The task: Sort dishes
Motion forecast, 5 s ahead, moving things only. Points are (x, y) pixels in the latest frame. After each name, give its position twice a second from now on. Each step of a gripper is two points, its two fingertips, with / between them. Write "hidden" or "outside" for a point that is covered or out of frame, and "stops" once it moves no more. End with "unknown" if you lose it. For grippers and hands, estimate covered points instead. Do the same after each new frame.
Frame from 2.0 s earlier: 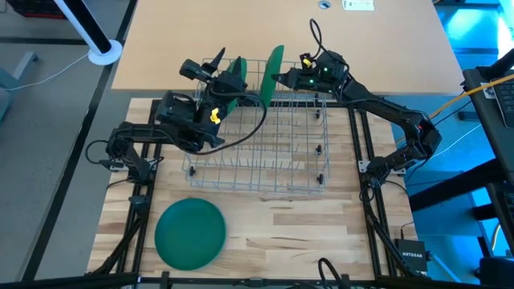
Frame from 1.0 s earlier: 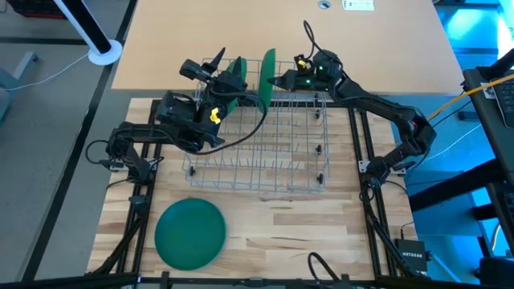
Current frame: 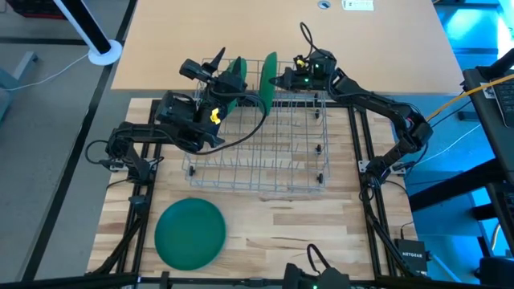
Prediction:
green plate: (268, 83) (271, 88) (271, 88) (271, 88) (271, 88) (272, 88) (272, 88) (273, 88) (276, 89) stops
robot's left gripper: (224, 48)/(238, 56) (224, 48)/(238, 56) (226, 49)/(239, 57) (226, 49)/(239, 57) (227, 50)/(240, 58) (232, 56)/(245, 64) (240, 61)/(250, 70) (249, 70)/(255, 80) (254, 82)/(254, 91) (254, 87)/(251, 95) (254, 87)/(251, 95)
robot's right gripper: (268, 83)/(268, 84) (271, 89)/(272, 90) (271, 89)/(272, 90) (270, 91)/(271, 91) (270, 90)/(271, 90) (270, 89)/(272, 90) (270, 89)/(272, 90) (268, 90)/(272, 92) (274, 91)/(282, 97) (289, 95)/(296, 102) (303, 93)/(301, 101)

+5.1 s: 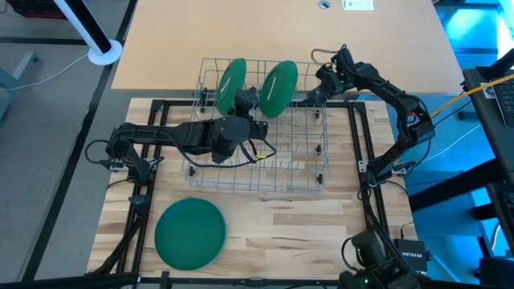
robot's left gripper: (254, 87)/(251, 95) (254, 87)/(251, 95) (254, 87)/(251, 95) (258, 90)/(255, 97) (253, 97)/(256, 106) (236, 148)/(243, 158) (236, 201)/(240, 213) (210, 230)/(216, 239) (172, 226)/(182, 230) (159, 226)/(170, 228) (154, 225)/(165, 228)
robot's right gripper: (307, 96)/(302, 104) (308, 113)/(299, 110) (298, 144)/(294, 136) (312, 146)/(310, 132) (330, 137)/(331, 120) (331, 132)/(334, 114) (329, 130)/(332, 113) (331, 136)/(332, 118) (331, 138)/(333, 121) stops

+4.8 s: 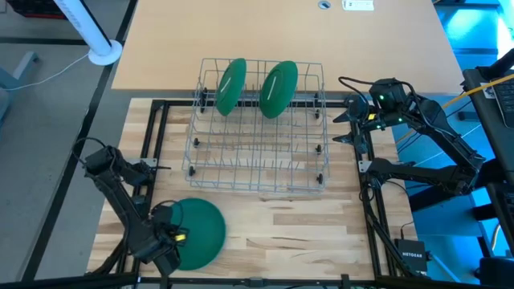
green plate: (190, 234) (190, 234) (190, 234) (191, 234) (193, 234) (196, 235) (198, 245) (197, 256) (199, 247) (201, 239) (203, 237)
robot's left gripper: (159, 226)/(169, 228) (150, 225)/(161, 228) (150, 233)/(160, 237) (153, 234)/(161, 236) (157, 235)/(160, 236) (161, 240)/(164, 241) (163, 240)/(166, 241) (164, 240)/(165, 240) (168, 230)/(168, 230) (167, 221)/(167, 221) (172, 221)/(172, 221)

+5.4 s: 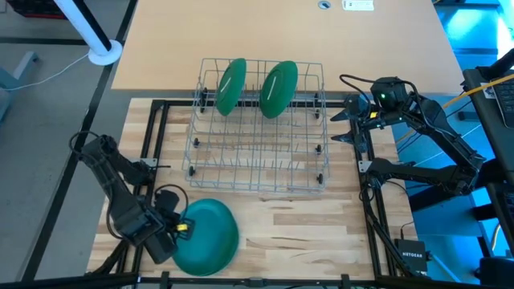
green plate: (204, 237) (205, 238) (205, 239) (205, 239) (205, 239) (203, 240) (200, 242) (199, 243) (199, 245) (202, 251) (203, 256)
robot's left gripper: (178, 219)/(178, 219) (181, 216)/(181, 216) (180, 228)/(181, 228) (174, 247)/(183, 251) (168, 252)/(177, 254) (169, 251)/(177, 253) (163, 252)/(168, 253) (164, 252)/(168, 253) (164, 252)/(168, 254) (168, 258)/(171, 259) (169, 257)/(173, 259)
robot's right gripper: (331, 139)/(331, 121) (328, 135)/(326, 116) (334, 144)/(331, 126) (335, 146)/(333, 127) (335, 145)/(333, 127) (335, 145)/(333, 127) (335, 145)/(333, 126) (326, 156)/(323, 141) (309, 168)/(303, 150) (267, 225)/(263, 205) (250, 244)/(249, 227)

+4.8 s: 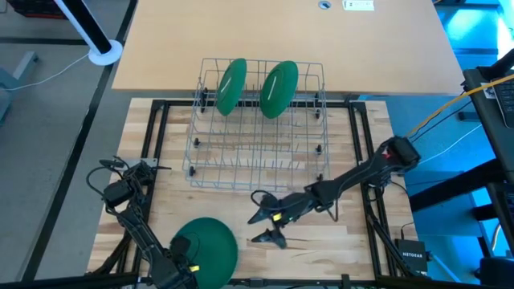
green plate: (203, 255) (206, 256) (217, 256) (223, 250) stops
robot's left gripper: (169, 258)/(172, 260) (170, 257)/(174, 259) (184, 248)/(188, 250) (191, 243)/(194, 245) stops
robot's right gripper: (251, 241)/(248, 224) (254, 254)/(252, 236) (258, 252)/(259, 233) (257, 254)/(259, 236) (256, 251)/(260, 233) (252, 250)/(256, 234) (254, 243)/(260, 228) (255, 237)/(258, 231) (256, 232)/(257, 230) stops

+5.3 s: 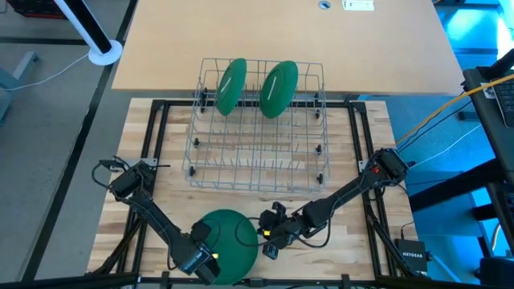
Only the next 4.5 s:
green plate: (224, 247) (224, 247) (231, 245) (234, 244) (237, 244) (237, 244) (237, 244) (239, 244) (247, 247) (255, 249)
robot's left gripper: (190, 243)/(194, 245) (207, 246)/(210, 248) (220, 245)/(223, 247) (224, 243)/(227, 246) (225, 243)/(228, 246) (225, 243)/(228, 246) (225, 244)/(228, 246) (225, 244)/(228, 246) (228, 246)/(230, 249) (227, 247)/(230, 251)
robot's right gripper: (257, 233)/(258, 231) (258, 239)/(258, 235) (261, 236)/(263, 227) (263, 240)/(265, 231) (268, 234)/(270, 225) (268, 230)/(271, 221) (265, 231)/(268, 223) (266, 227)/(267, 224) stops

